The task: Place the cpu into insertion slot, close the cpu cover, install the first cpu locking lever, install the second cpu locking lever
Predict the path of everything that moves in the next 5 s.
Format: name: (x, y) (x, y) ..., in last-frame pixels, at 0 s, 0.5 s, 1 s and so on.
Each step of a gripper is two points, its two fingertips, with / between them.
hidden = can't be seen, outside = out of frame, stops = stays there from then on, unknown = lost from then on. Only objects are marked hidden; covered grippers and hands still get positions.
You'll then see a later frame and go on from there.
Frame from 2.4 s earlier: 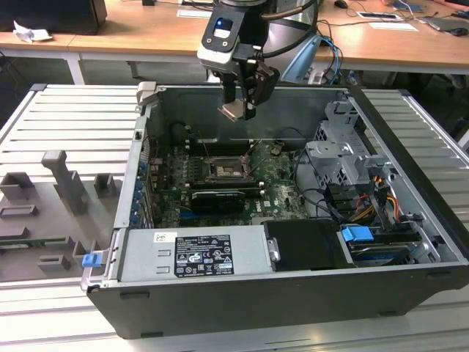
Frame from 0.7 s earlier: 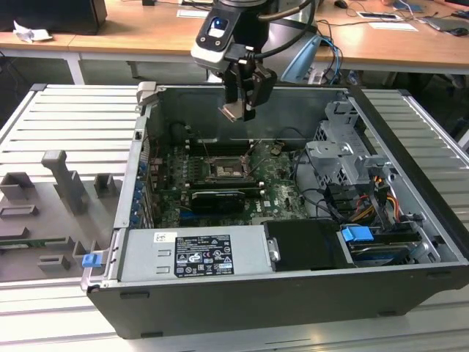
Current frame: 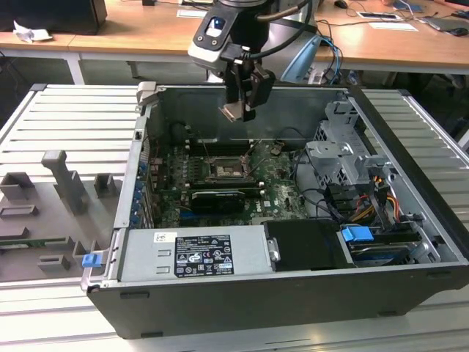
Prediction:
silver CPU chip: (234, 111) (234, 111) (234, 111) (233, 114) (233, 118) (233, 123) (232, 128) (232, 133) (231, 138) (231, 143) (230, 148)
gripper: (247, 122)/(234, 108) (247, 123)/(234, 108) (247, 123)/(235, 108) (246, 125)/(236, 110) (244, 130)/(236, 114) (243, 135)/(236, 119) (242, 140)/(237, 124) (241, 146)/(236, 130) (240, 152)/(236, 136) (239, 159)/(235, 143) (238, 163)/(234, 147)

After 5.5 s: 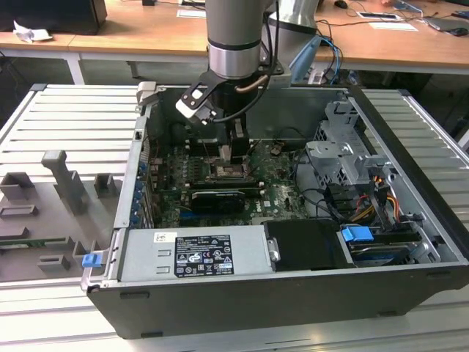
silver CPU chip: (229, 153) (229, 155) (229, 157) (228, 160) (228, 162) (228, 164) (228, 165) stops
gripper: (237, 166)/(234, 150) (236, 169)/(233, 153) (234, 172)/(231, 157) (234, 173)/(231, 158) (234, 175)/(231, 159) (233, 176)/(231, 161) stops

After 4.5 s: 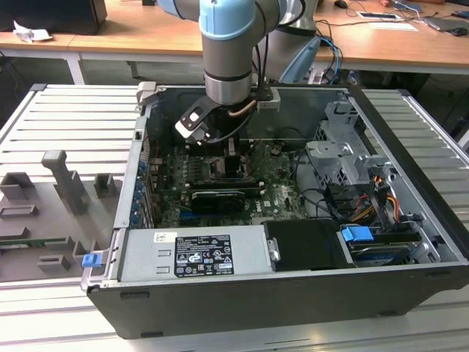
gripper: (232, 179)/(230, 164) (232, 179)/(230, 164) (232, 180)/(230, 164) (232, 180)/(230, 165) (232, 180)/(230, 165) (232, 181)/(229, 163) (232, 180)/(229, 162) (232, 176)/(230, 159) (231, 169)/(230, 162) (231, 164)/(231, 164) (231, 164)/(231, 163)

